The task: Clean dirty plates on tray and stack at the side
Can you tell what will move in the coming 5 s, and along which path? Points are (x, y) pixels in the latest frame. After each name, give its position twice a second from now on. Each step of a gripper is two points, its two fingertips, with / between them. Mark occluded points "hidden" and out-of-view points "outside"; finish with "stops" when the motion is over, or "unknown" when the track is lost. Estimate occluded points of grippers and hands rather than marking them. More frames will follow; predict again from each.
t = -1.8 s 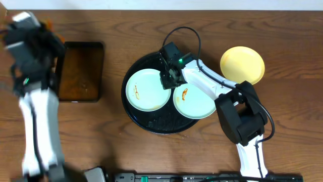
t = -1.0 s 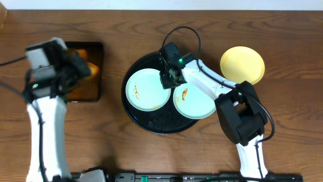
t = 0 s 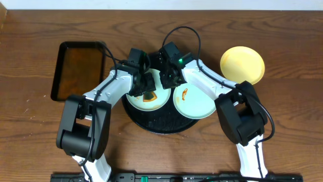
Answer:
orange and green sponge: (149, 93) (149, 92) (143, 92) (136, 90) (149, 92) (134, 90) (115, 84) (93, 75) (79, 69) stops
pale green plate: (148, 90) (148, 90) (148, 90) (146, 90) (145, 90) (145, 90) (148, 86) (154, 78) (156, 73) (155, 74) (149, 78)
robot's left gripper: (145, 90)/(155, 87) (148, 89)/(149, 89) (141, 89)/(141, 88) (125, 89)/(126, 89) (147, 89)/(148, 89) (129, 88)/(130, 87) (118, 69)/(119, 69) (80, 63)/(81, 63) (75, 67)/(76, 66) stops
robot's right gripper: (168, 83)/(168, 83) (168, 83)/(168, 83) (168, 83)/(168, 83) (165, 84)/(165, 84) (166, 84)/(166, 84) (166, 84)/(166, 84) (166, 84)/(166, 84) (173, 57)/(173, 57) (172, 63)/(183, 61) (170, 71)/(180, 70) (170, 75)/(170, 75)

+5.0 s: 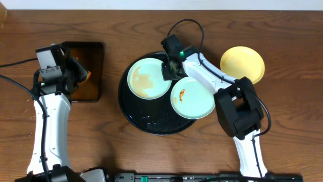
pale green plate: (149, 78) (149, 77) (150, 77) (150, 78) (151, 79) (205, 45) (245, 52) (251, 49) (254, 48) (249, 60) (243, 67)
robot's right gripper: (170, 75)/(170, 75) (167, 56)/(167, 56) (158, 54)/(158, 54) (160, 46)/(160, 46) (163, 56)/(163, 56) (230, 43)/(230, 43) (267, 61)/(267, 61) (257, 53)/(259, 54) (256, 59)/(256, 59) (242, 74)/(242, 74) (231, 75)/(232, 75)

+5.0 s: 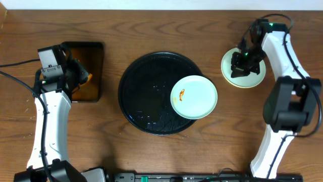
pale green plate: (194, 98) (194, 98) (194, 98) (193, 97) (185, 96) (172, 93) (172, 95) (173, 95) (173, 95) (173, 95) (167, 97)
round black tray: (161, 93) (161, 93) (161, 93) (161, 93) (158, 93) (153, 94) stops
robot's right gripper: (231, 75)/(232, 75) (208, 79)/(230, 79) (202, 94)/(221, 95) (206, 102)/(216, 103) (204, 101)/(208, 102) (188, 99)/(188, 99) (183, 96)/(191, 97) (183, 90)/(192, 90) (186, 86)/(196, 85) (183, 87)/(193, 86) (182, 90)/(191, 88)

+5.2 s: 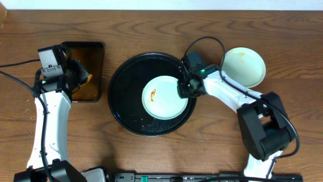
orange and green sponge: (81, 72) (84, 72) (109, 78) (137, 82) (143, 87) (146, 90) (150, 95) (146, 99) (139, 105) (146, 97) (145, 100)
pale green plate: (165, 98) (154, 91) (148, 85) (146, 85) (150, 94) (150, 98) stops
robot's left gripper: (78, 71)/(78, 70) (79, 70)/(80, 70) (106, 73)/(107, 72) (140, 80)/(141, 80) (142, 87)/(143, 87) (146, 88)/(147, 87) (150, 93)/(151, 93) (140, 94)/(141, 94) (137, 102)/(137, 101) (145, 94)/(146, 94) (144, 98)/(146, 98)
robot's right gripper: (178, 94)/(185, 93) (171, 87)/(171, 87) (168, 80)/(168, 80) (167, 81)/(167, 81) (171, 91)/(171, 91) (170, 91)/(170, 91) stops

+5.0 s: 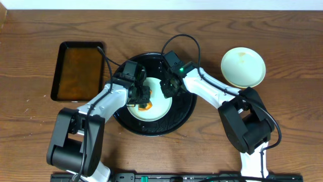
orange and green sponge: (145, 100) (146, 97) (146, 94) (140, 101) (135, 100) (143, 99) (139, 101) (127, 81) (88, 69) (81, 78) (80, 81)
robot's left gripper: (144, 98)/(146, 98) (129, 95)/(131, 96) (147, 91)/(147, 91) (137, 99)/(138, 99) (121, 93)/(122, 94) (142, 96)/(143, 96) (131, 102)/(131, 102) (117, 75)/(118, 75) (78, 63)/(79, 63) (77, 73)/(80, 71) (74, 72)/(82, 65)

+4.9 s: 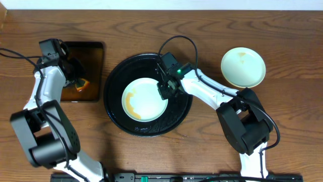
pale green plate: (145, 100) (148, 99) (149, 99) (149, 99) (146, 101) (146, 92) (153, 84) (172, 81) (185, 84) stops
robot's left gripper: (75, 74)/(82, 68) (65, 64)/(79, 53) stops
robot's right gripper: (166, 93)/(166, 93) (168, 91)/(168, 91) (173, 71)/(173, 71) (164, 92)/(172, 89) (166, 93)/(166, 93) (157, 83)/(157, 83) (178, 71)/(178, 71) (178, 54)/(178, 54) (178, 52)/(178, 52) (197, 68)/(219, 70) (193, 79)/(205, 83)

